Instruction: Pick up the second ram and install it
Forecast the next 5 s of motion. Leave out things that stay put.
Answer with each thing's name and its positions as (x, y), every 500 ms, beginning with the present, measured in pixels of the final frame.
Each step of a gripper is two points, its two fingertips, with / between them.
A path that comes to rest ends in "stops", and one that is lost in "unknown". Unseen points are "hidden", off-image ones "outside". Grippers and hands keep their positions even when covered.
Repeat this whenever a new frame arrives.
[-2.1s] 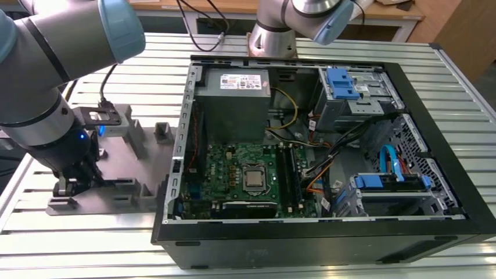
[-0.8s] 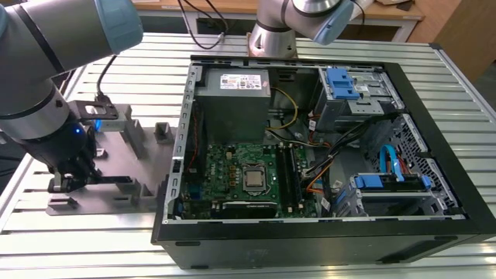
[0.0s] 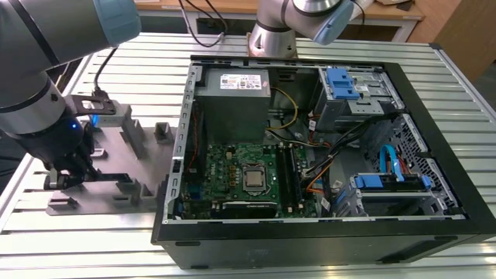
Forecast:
RAM stick: (93, 178) (92, 177) (91, 175) (90, 174) (89, 172) (88, 171) (87, 170) (86, 169) (85, 168) (84, 166) (83, 164)
gripper: (91, 177)/(90, 177) (89, 175)/(89, 176) (88, 174)/(88, 174) (87, 173)/(87, 173) (86, 171)/(86, 172) (85, 170)/(85, 171) (84, 169)/(83, 169) (83, 168)/(82, 168) (81, 166)/(81, 167) (80, 165)/(80, 166) (78, 163)/(78, 163)

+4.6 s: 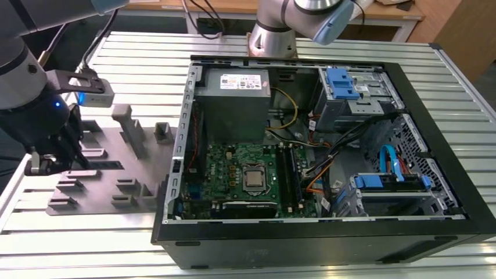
RAM stick: (84, 166) (82, 164) (81, 162) (80, 160) (78, 158) (76, 156) (74, 153) (72, 151) (70, 148) (68, 146) (66, 144)
gripper: (80, 165)/(80, 165) (78, 162)/(78, 163) (76, 161)/(76, 161) (75, 159)/(74, 159) (73, 157)/(73, 158) (71, 155)/(71, 155) (68, 152)/(68, 153) (66, 150)/(66, 150) (64, 147)/(64, 148) (62, 145)/(62, 146) (59, 142)/(59, 143)

